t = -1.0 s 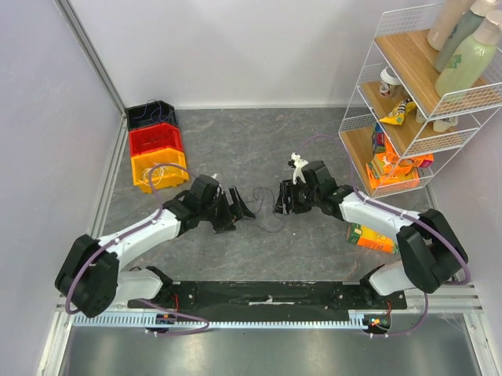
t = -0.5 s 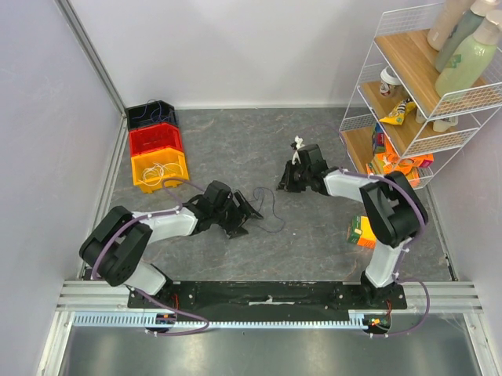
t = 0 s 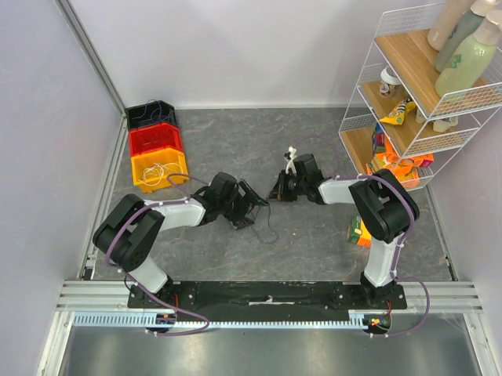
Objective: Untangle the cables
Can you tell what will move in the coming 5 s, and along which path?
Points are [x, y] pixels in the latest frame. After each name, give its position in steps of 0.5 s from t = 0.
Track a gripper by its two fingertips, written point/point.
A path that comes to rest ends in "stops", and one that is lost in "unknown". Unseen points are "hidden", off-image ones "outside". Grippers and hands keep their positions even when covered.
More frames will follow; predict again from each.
thin purple cable: [263, 222] [256, 224] [245, 214] [212, 174] hidden [157, 114] [155, 114] [153, 115] [154, 115] stops
robot's left gripper: [254, 221]/[267, 204] [254, 212]/[266, 201] [245, 205]/[245, 205] [200, 141]/[200, 141] [156, 97]/[156, 97] [145, 103]/[145, 100] [140, 122]/[141, 104] [136, 112]/[137, 93] [151, 125]/[155, 115] [151, 130]/[154, 124] [151, 125]/[152, 122]
robot's right gripper: [268, 199]/[268, 199] [267, 208]/[267, 208] [274, 210]/[274, 210] stops

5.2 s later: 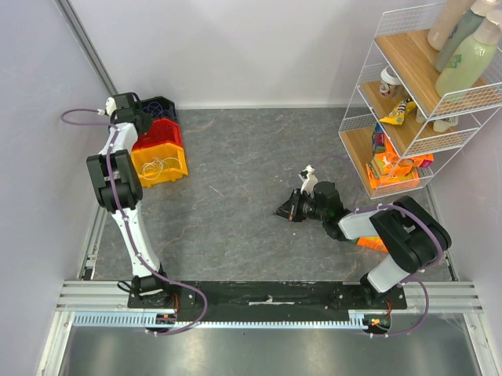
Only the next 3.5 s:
robot's left gripper: [151, 123]/[151, 123] [152, 118]/[152, 118] [144, 107]/[144, 107] [143, 109]/[143, 109] [141, 110]/[141, 98] [158, 118]/[159, 105] [234, 153]/[243, 147] [236, 194]/[247, 198]
robot's right gripper: [273, 212]/[273, 212] [273, 212]/[273, 212] [273, 213]/[273, 213] [273, 214]/[273, 214] [273, 214]/[273, 214] [275, 210]/[275, 210] [308, 199]/[311, 199] [317, 196]/[341, 195]

